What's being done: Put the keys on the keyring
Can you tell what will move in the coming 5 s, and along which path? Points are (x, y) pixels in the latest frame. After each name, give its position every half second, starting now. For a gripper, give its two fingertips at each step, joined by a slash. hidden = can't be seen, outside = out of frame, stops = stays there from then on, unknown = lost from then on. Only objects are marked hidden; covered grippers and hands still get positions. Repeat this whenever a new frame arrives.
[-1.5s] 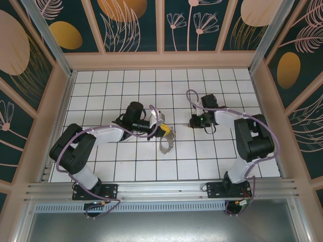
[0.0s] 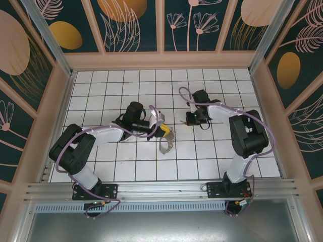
blue-headed key: (185, 123) (185, 123) (185, 123) (180, 126) (176, 128) (174, 129) (173, 129) (174, 128) (174, 128) (174, 130) (173, 131)
robot's right gripper: (189, 123)/(189, 123) (188, 123)/(190, 123) (189, 122)/(189, 122) (186, 123)/(186, 123) (176, 128)/(176, 127) (174, 130)/(174, 130) (172, 128)/(172, 128) (171, 126)/(171, 126) (175, 125)/(175, 125) (174, 129)/(174, 129) (173, 129)/(173, 129)

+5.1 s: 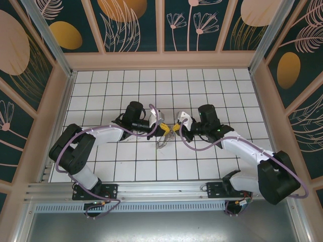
metal keyring plate with small rings: (165, 139) (164, 139) (164, 139) (164, 139) (164, 138) (164, 137) (164, 136) (165, 135) (166, 135) (169, 135) (173, 136)
robot's left gripper: (169, 131)/(169, 131) (169, 131)/(169, 131) (168, 132)/(168, 132) (169, 131)/(169, 131) (169, 131)/(169, 131) (169, 130)/(169, 130) (169, 129)/(169, 129) (169, 127)/(169, 128) (169, 127)/(169, 127) (169, 127)/(170, 128) (171, 123)/(171, 126)
robot's right gripper: (173, 129)/(173, 129) (172, 129)/(172, 129) (173, 132)/(174, 131) (175, 131)/(176, 131) (173, 131)/(173, 131) (171, 129)/(171, 128) (173, 127)/(173, 127) (175, 125)/(175, 125) (175, 125)/(175, 125) (173, 123)/(173, 123) (173, 123)/(173, 123)

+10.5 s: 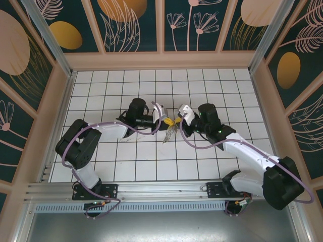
blue-headed key: (176, 128) (178, 129) (179, 130) (178, 133) (178, 133) (178, 134) (178, 134) (177, 134) (176, 133) (176, 133) (174, 132)
robot's right gripper: (176, 121)/(176, 121) (179, 122)/(179, 121) (181, 120)/(183, 117) (175, 128)/(176, 126) (181, 127)/(182, 123) (177, 127)/(177, 123) (177, 128)/(177, 124) (176, 130)/(177, 127) (175, 129)/(176, 127) (175, 127)/(175, 127) (174, 126)/(174, 126)

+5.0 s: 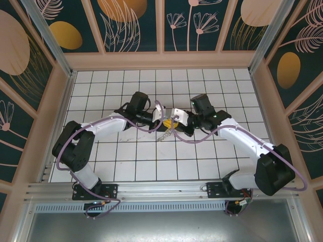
robot's right gripper: (174, 126)/(174, 126) (174, 127)/(174, 127) (174, 127)/(174, 127) (175, 128)/(175, 127) (178, 130)/(179, 127) (178, 129)/(180, 126) (176, 131)/(176, 129) (179, 129)/(181, 126) (177, 124)/(178, 122) stops

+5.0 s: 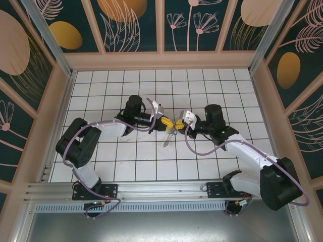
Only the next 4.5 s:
blue-headed key: (175, 132) (176, 131) (176, 132) (175, 131) (175, 129) (175, 130) (175, 128) stops
robot's left gripper: (172, 126)/(172, 126) (173, 126)/(173, 126) (173, 126)/(173, 126) (173, 125)/(173, 125) (173, 122)/(173, 124) (173, 124)/(173, 124) (174, 122)/(174, 122) (174, 118)/(174, 119) (174, 121)/(174, 121) (176, 123)/(176, 124)
robot's right gripper: (175, 127)/(176, 124) (177, 127)/(178, 124) (175, 127)/(176, 124) (175, 126)/(175, 125) (175, 123)/(175, 123) (175, 124)/(175, 124) (174, 123)/(175, 121) (175, 119)/(175, 119) (175, 122)/(175, 121) (177, 125)/(178, 123)

